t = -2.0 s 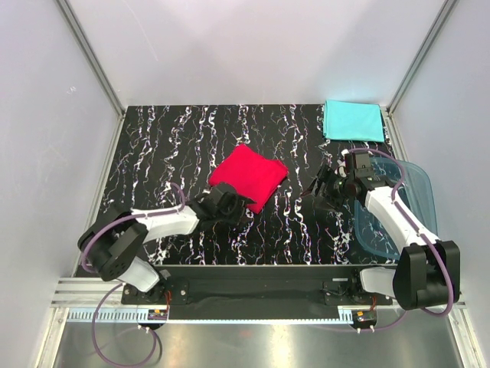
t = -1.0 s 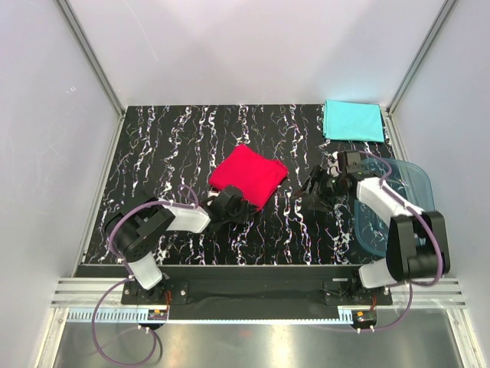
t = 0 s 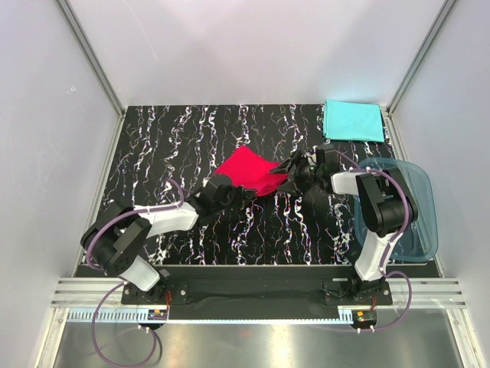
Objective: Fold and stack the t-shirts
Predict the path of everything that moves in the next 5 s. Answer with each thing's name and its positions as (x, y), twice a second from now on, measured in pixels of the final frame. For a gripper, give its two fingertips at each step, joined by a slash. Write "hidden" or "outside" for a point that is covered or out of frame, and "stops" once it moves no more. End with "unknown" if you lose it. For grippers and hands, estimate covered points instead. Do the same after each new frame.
folded red t-shirt: (249, 172) (249, 171) (250, 172) (250, 172) (279, 171) (309, 164) (327, 135) (333, 124) (338, 116) (342, 106) (334, 103)
robot's left gripper: (256, 190)/(256, 190) (255, 189)/(255, 189) (255, 183)/(255, 183) (254, 185)/(254, 185) (248, 200)/(252, 191) (226, 213)/(235, 211) (216, 212)/(226, 212) (216, 206)/(226, 206) (218, 208)/(227, 208) stops
robot's right gripper: (270, 173)/(277, 187) (272, 180)/(279, 193) (269, 178)/(275, 191) (272, 180)/(275, 187) (286, 175)/(286, 175) (321, 141)/(321, 141) (333, 111)/(333, 111) (341, 98)/(341, 98) (344, 94)/(344, 94) (351, 85)/(351, 85) (341, 85)/(341, 85)

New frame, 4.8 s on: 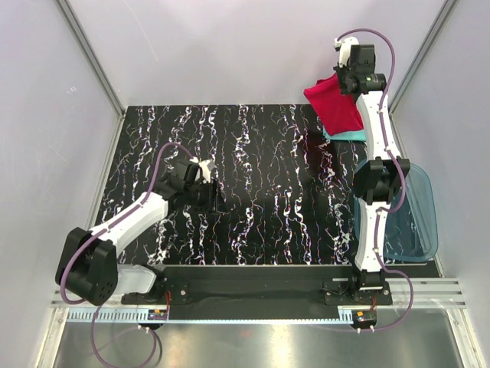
folded red t-shirt: (337, 103) (331, 102) (330, 104) (320, 110) (326, 110) (342, 119) (346, 118) (353, 117) (355, 116) (357, 116) (359, 116)
robot's left gripper: (219, 211)/(228, 210) (217, 209)/(226, 208) (217, 210)/(226, 209) (219, 207)/(228, 206) (220, 208)/(229, 206) (220, 210)/(229, 208) (221, 213)/(230, 211) (223, 211)/(232, 209) (225, 211)/(233, 209) (225, 211)/(234, 209) (224, 204)/(234, 202)
robot's right gripper: (345, 86)/(345, 86) (340, 84)/(340, 84) (342, 87)/(342, 87) (329, 94)/(329, 94) (337, 93)/(337, 93) (353, 101)/(353, 101) (365, 99)/(365, 99) (370, 102)/(370, 102) (375, 101)/(375, 101) (377, 97)/(389, 96) (379, 77)/(404, 79)

